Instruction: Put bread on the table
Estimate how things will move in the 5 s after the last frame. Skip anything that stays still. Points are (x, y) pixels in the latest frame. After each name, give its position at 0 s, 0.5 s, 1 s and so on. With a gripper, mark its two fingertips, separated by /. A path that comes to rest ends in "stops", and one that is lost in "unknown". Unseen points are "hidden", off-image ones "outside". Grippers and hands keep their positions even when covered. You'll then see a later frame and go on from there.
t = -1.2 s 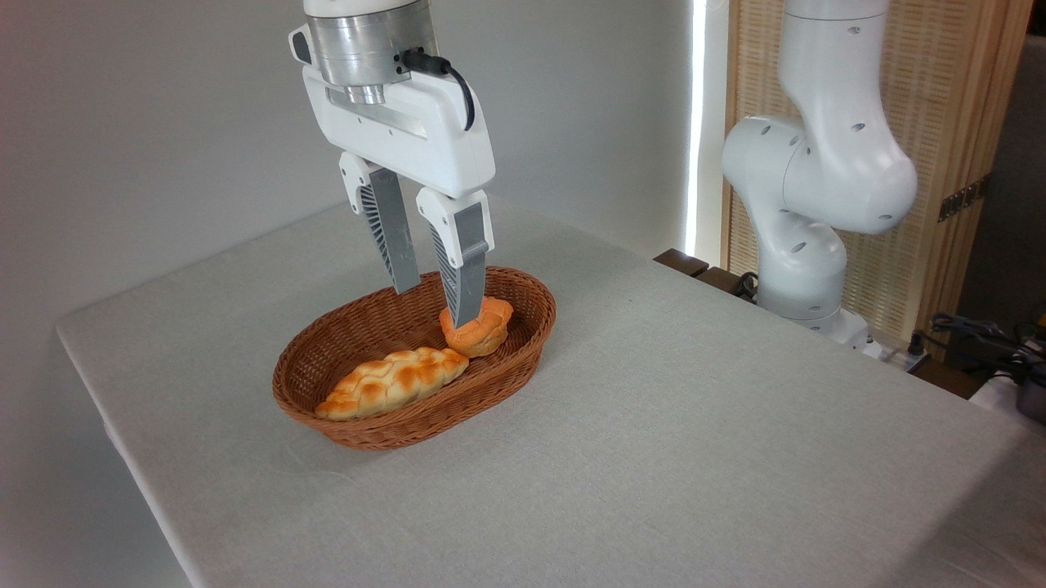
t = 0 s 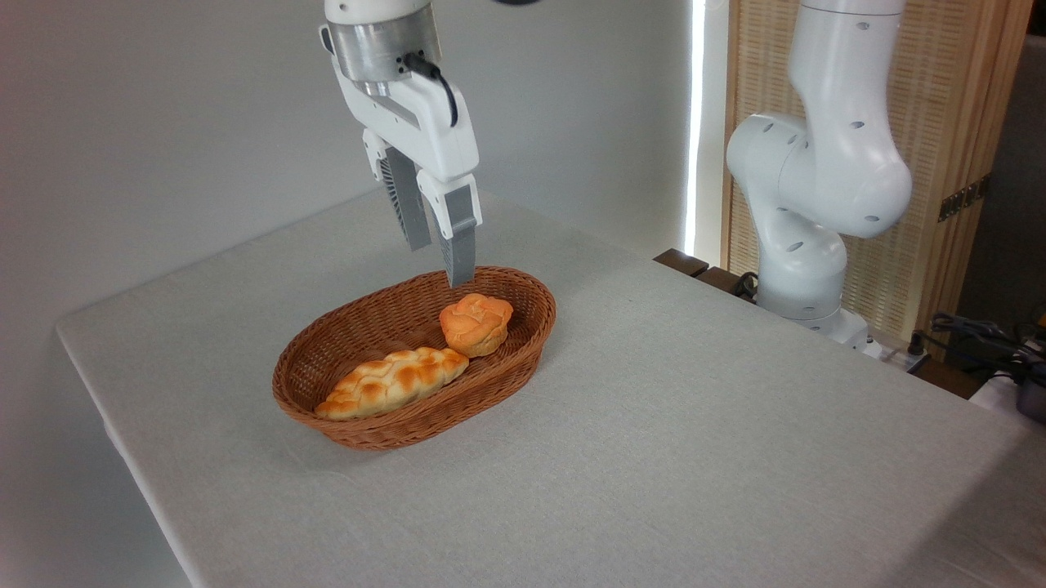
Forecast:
round orange bread roll: (476, 325) (476, 325) (477, 326) (479, 328) (480, 327) (473, 327) (463, 327) (431, 474) (409, 492) (413, 502) (415, 508)
robot gripper: (420, 247)/(463, 284) (435, 263)/(464, 298) (450, 286)/(473, 319) (459, 308)/(481, 339) (465, 321)/(479, 341) (459, 324)/(471, 335) (446, 322)/(461, 330) (418, 464)/(430, 479) (397, 483)/(404, 498) (374, 457)/(397, 488) (366, 417)/(404, 457)

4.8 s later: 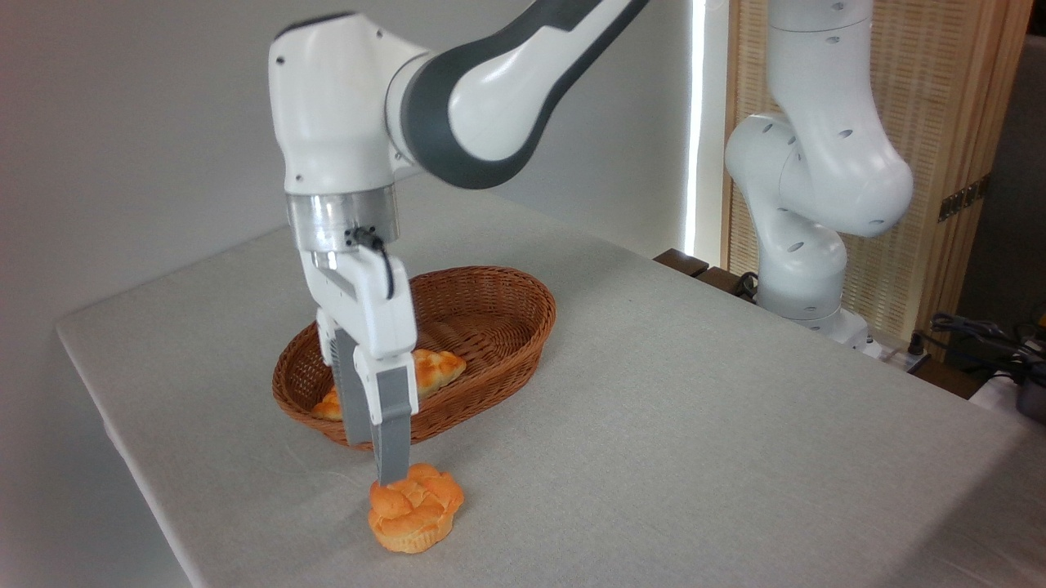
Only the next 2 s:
robot gripper: (360, 441)/(392, 482) (377, 381)/(421, 421) (393, 322)/(450, 360) (404, 287)/(467, 324) (404, 290)/(466, 326)

